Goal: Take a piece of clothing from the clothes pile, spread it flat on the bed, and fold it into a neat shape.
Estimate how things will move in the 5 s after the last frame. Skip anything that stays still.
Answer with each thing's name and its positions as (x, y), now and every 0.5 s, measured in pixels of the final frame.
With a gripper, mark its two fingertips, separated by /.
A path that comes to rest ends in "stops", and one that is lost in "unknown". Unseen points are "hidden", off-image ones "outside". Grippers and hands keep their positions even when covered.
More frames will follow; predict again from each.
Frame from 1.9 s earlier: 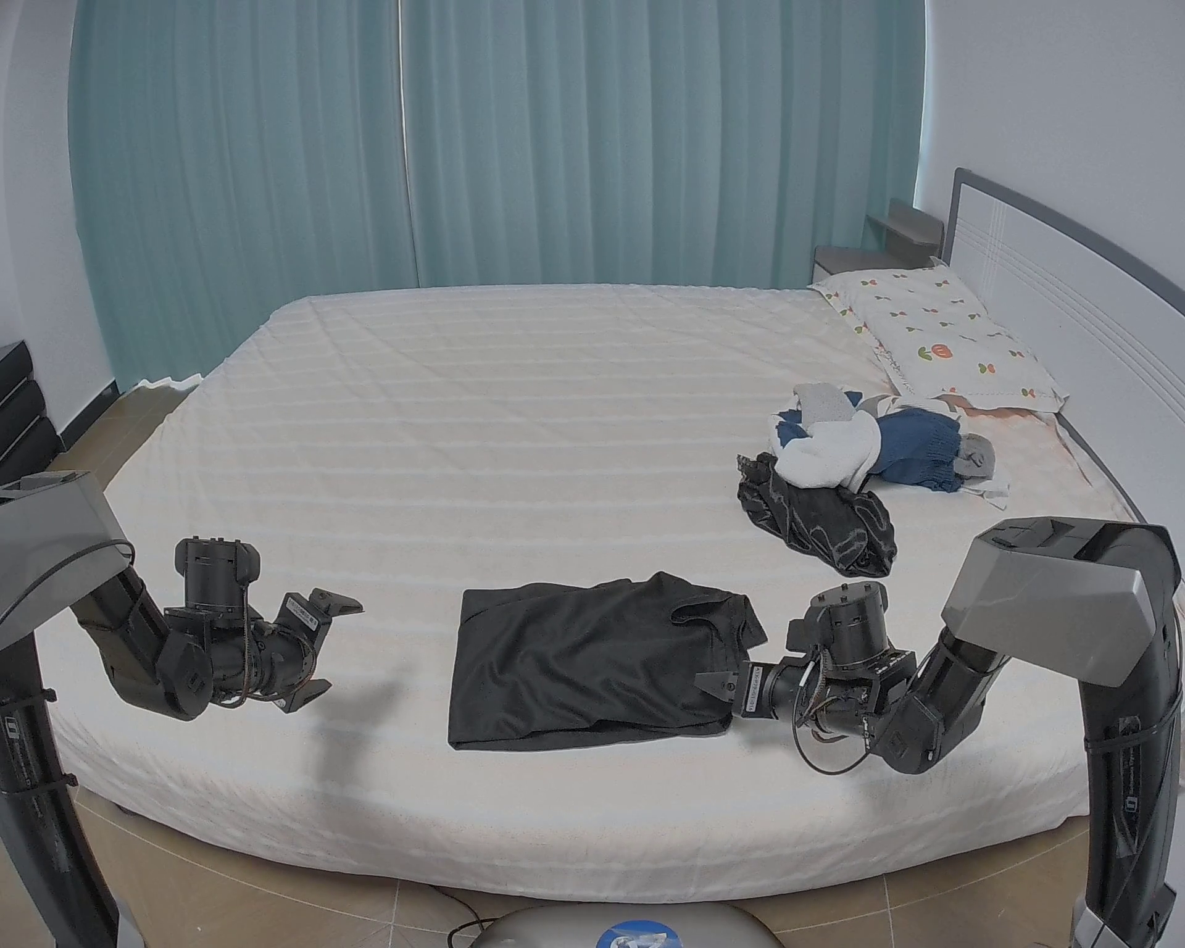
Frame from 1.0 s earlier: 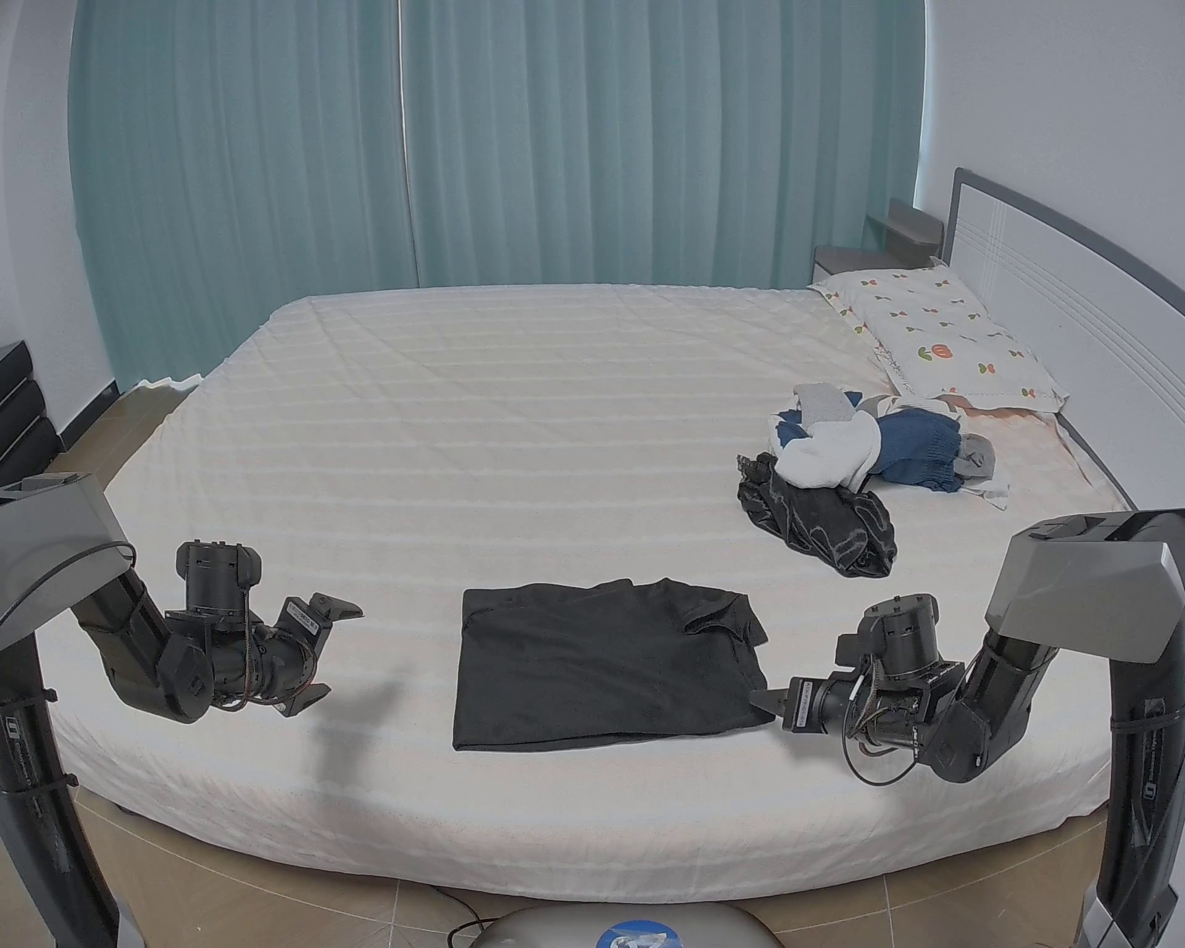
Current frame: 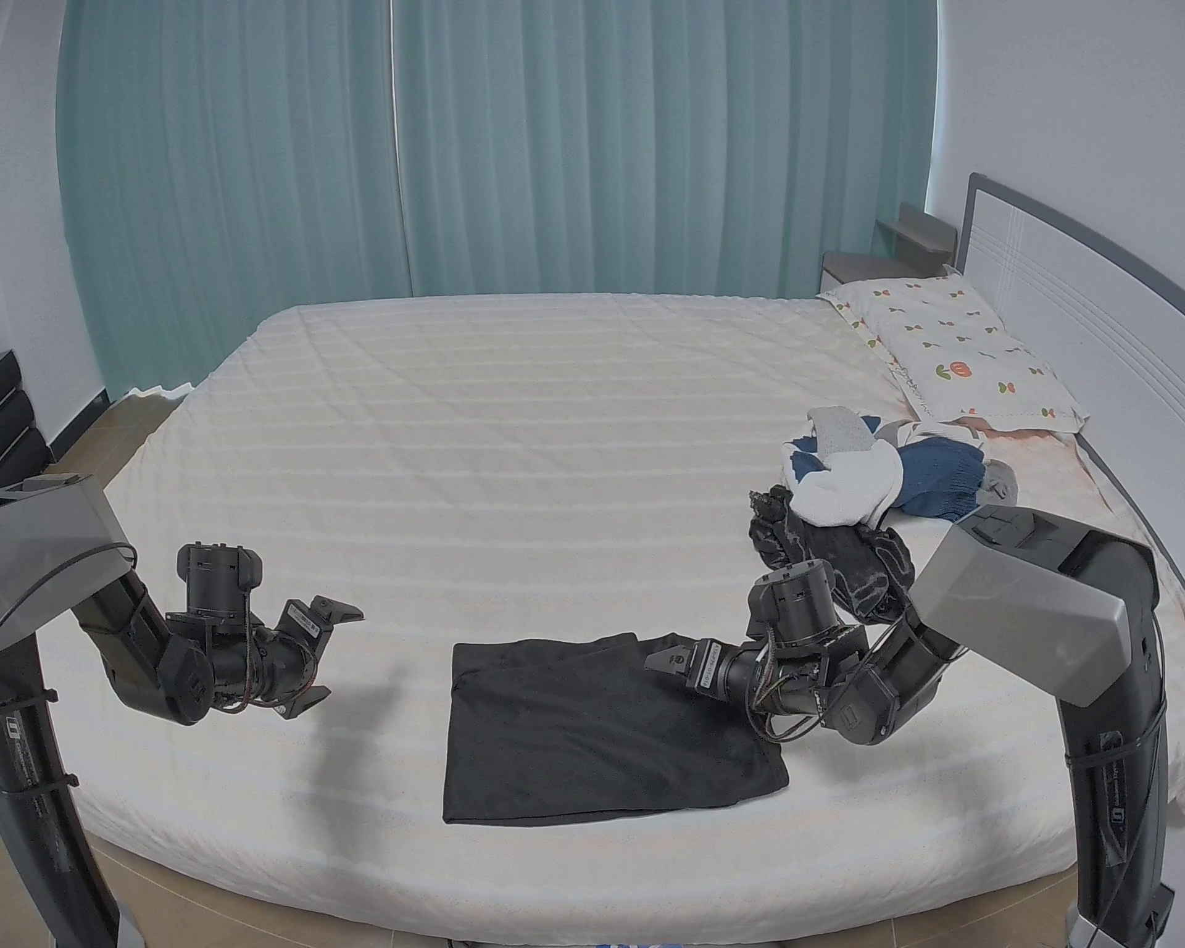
robot's right gripper: (652, 653)/(719, 680) (679, 587)/(739, 624) (731, 587)/(787, 624) (693, 585)/(752, 614) (716, 601)/(724, 604) (744, 598)/(748, 600) (729, 603)/(786, 631) (752, 708)/(806, 720) (758, 747)/(783, 749) (781, 762)/(784, 762) (761, 759)/(815, 761)

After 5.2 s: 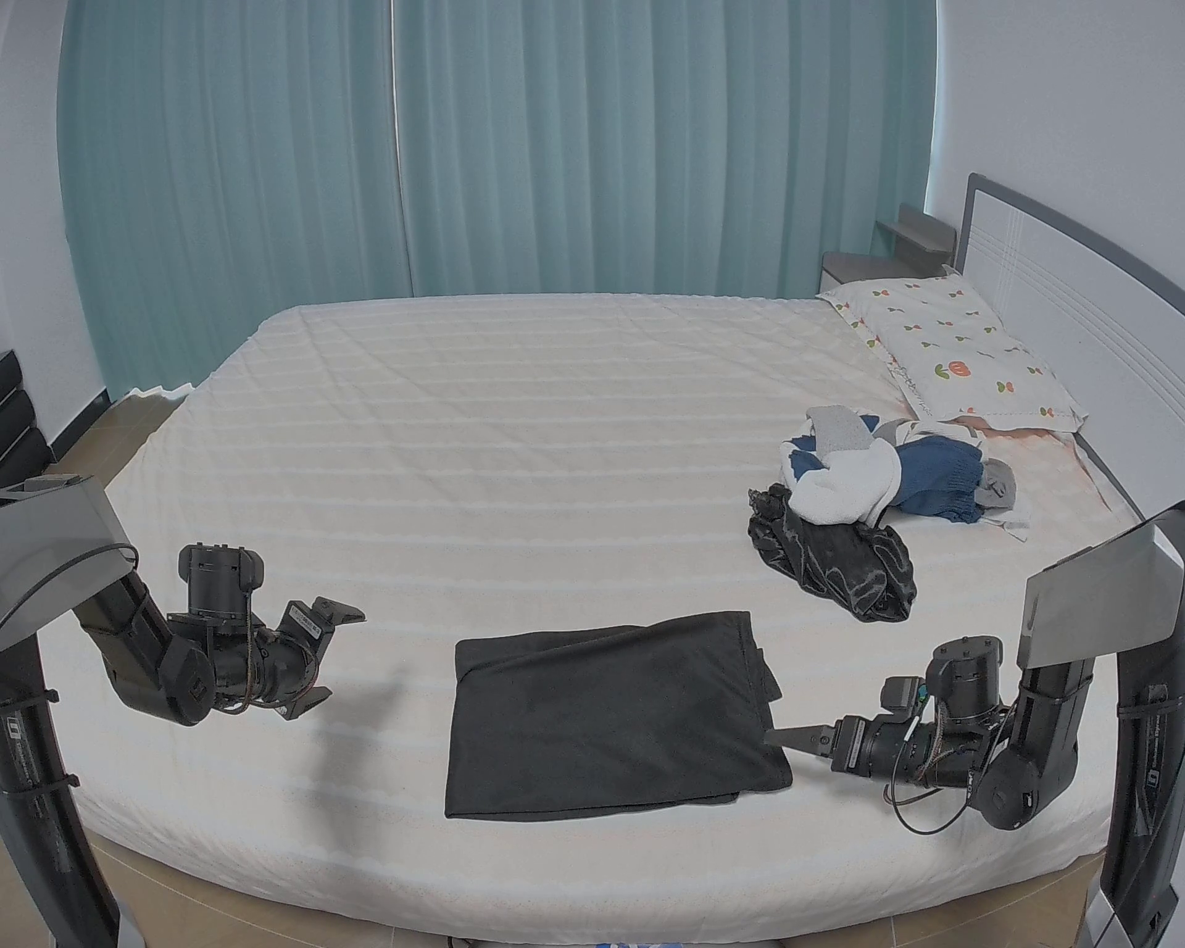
black folded shirt: (615, 718) (613, 701) (591, 696) (563, 693) (556, 697) (550, 702) (550, 702) (549, 701) (548, 694) (547, 678) (546, 678)
robot's left gripper: (329, 688)/(362, 616) (331, 691)/(364, 620) (332, 688)/(365, 616) (332, 690)/(365, 619) (347, 675)/(402, 627) (392, 694)/(456, 667) (415, 690)/(445, 677) (423, 690)/(427, 689) (422, 677)/(425, 675) (415, 658)/(418, 655) (408, 656)/(411, 653)
robot's right gripper: (772, 729)/(820, 743) (790, 712)/(830, 741) (789, 717)/(830, 746) stops

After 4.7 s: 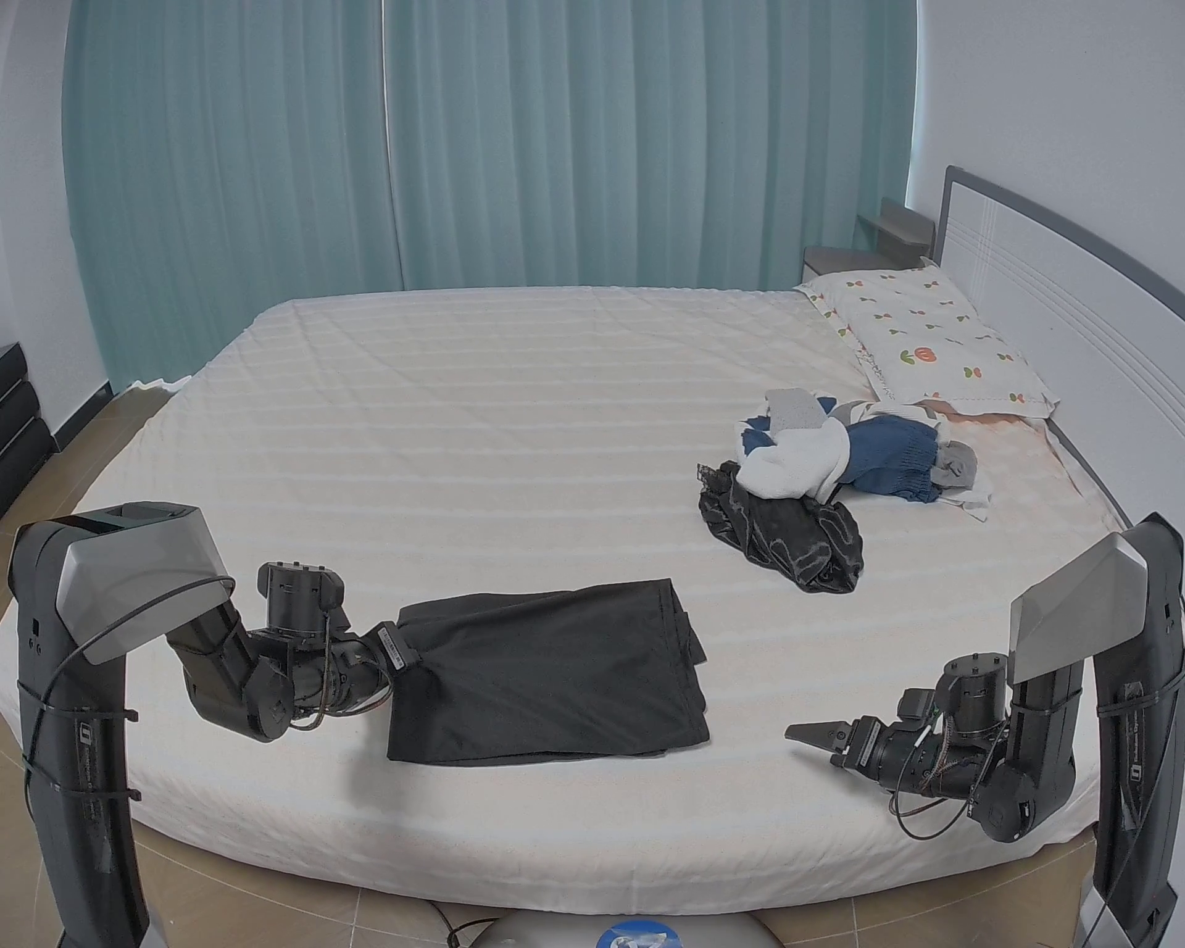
robot's left gripper: (412, 657)/(416, 655) (404, 655)/(408, 652) (404, 655)/(407, 652) (404, 657)/(407, 654) (391, 674)/(421, 654) (378, 657)/(433, 619) (406, 649)/(453, 618) (424, 620)/(428, 617) (399, 635)/(429, 615) (356, 635)/(398, 584) (346, 627)/(386, 575)
robot's right gripper: (790, 725)/(832, 753) (791, 724)/(833, 752) (791, 724)/(833, 752) (791, 724)/(834, 752) (791, 724)/(834, 753) (790, 723)/(833, 751) (791, 724)/(833, 752) (791, 724)/(834, 752) (791, 724)/(834, 752) (729, 720)/(782, 741) (668, 734)/(699, 742)

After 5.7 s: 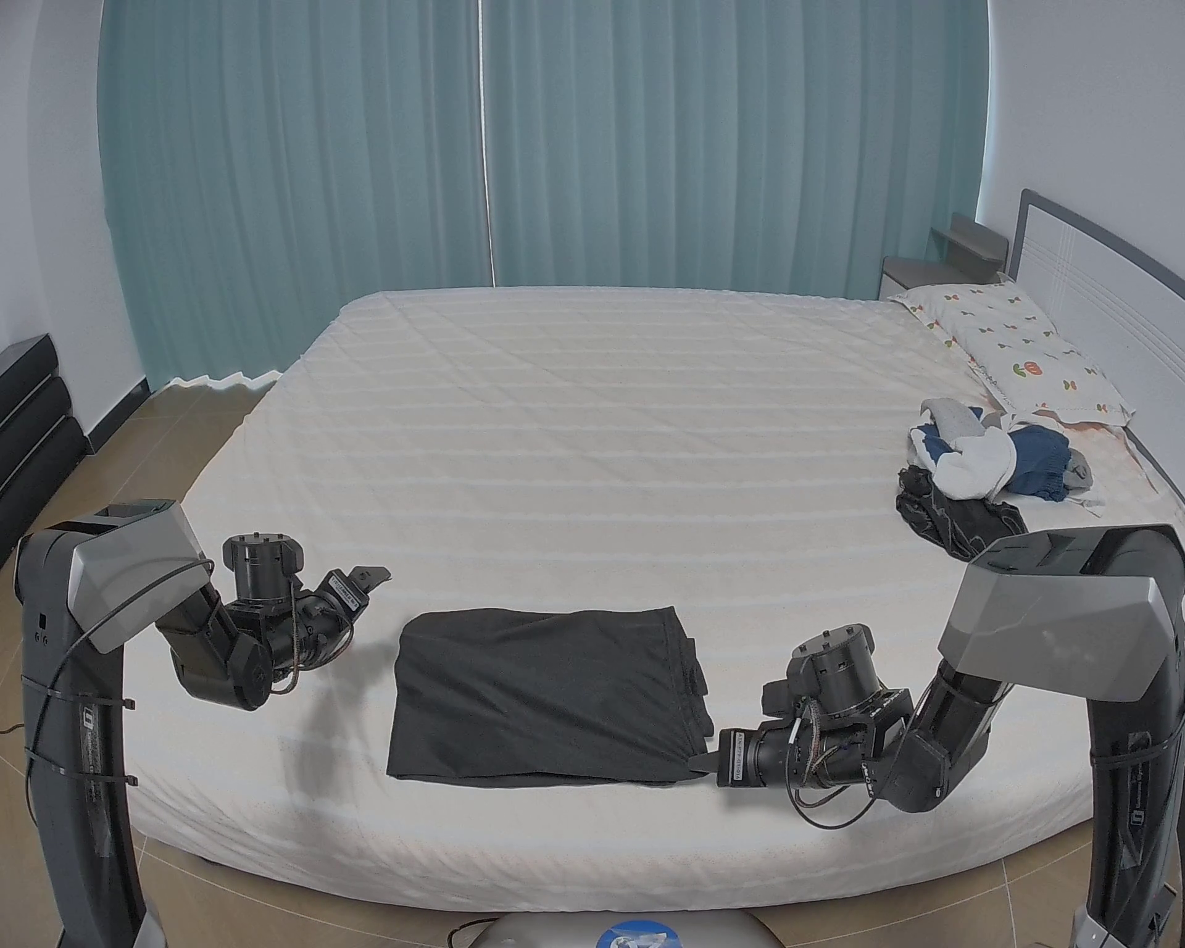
robot's left gripper: (346, 626)/(387, 574) (346, 627)/(387, 575) (346, 629)/(387, 577) (346, 629)/(386, 576) (345, 628)/(386, 576) (346, 628)/(387, 576) (346, 629)/(387, 577) (346, 629)/(387, 577) (347, 630)/(387, 578) (325, 614)/(372, 566) (237, 538)/(290, 487)
robot's right gripper: (693, 755)/(696, 755) (663, 672)/(731, 684) (615, 589)/(685, 612) (630, 582)/(695, 606) (628, 591)/(684, 611) (667, 596)/(670, 597) (676, 581)/(680, 583) (678, 578)/(682, 580) (675, 566)/(738, 594) (764, 559)/(831, 591) (911, 503)/(981, 535)

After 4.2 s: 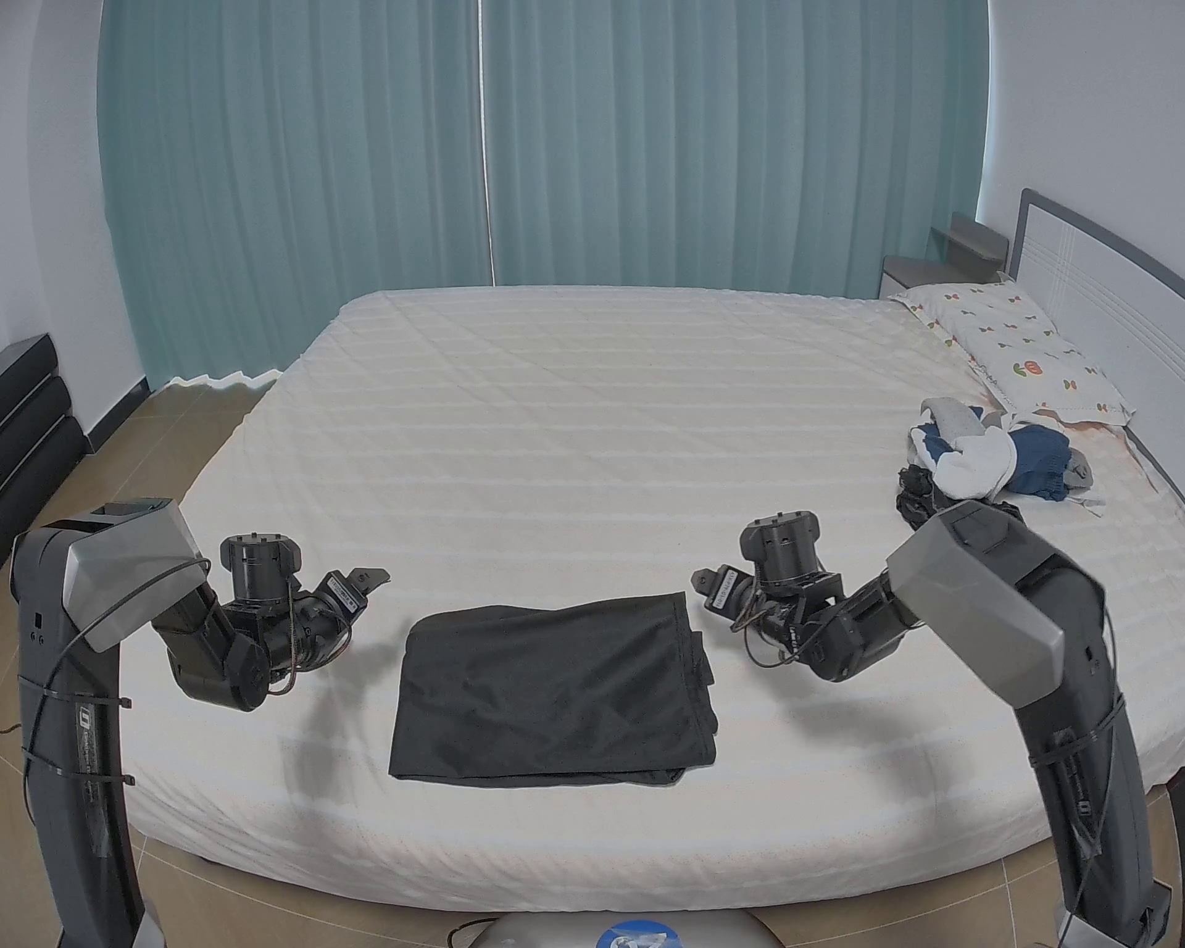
robot's left gripper: (344, 627)/(386, 576) (294, 580)/(344, 532) (205, 547)/(258, 500) (108, 633)/(156, 639) (76, 754)/(137, 841) (19, 726)/(99, 827) (17, 754)/(95, 787) outside/(71, 783) (18, 782)/(93, 801) (50, 789)/(132, 828) (50, 789)/(132, 828)
robot's right gripper: (702, 569)/(767, 599) (819, 530)/(887, 564) (991, 499)/(1055, 526) (1118, 619)/(1175, 604) (1153, 762)/outside outside (1142, 769)/outside (1131, 780)/outside (1128, 784)/outside (1132, 779)/outside (1119, 793)/(1178, 756)

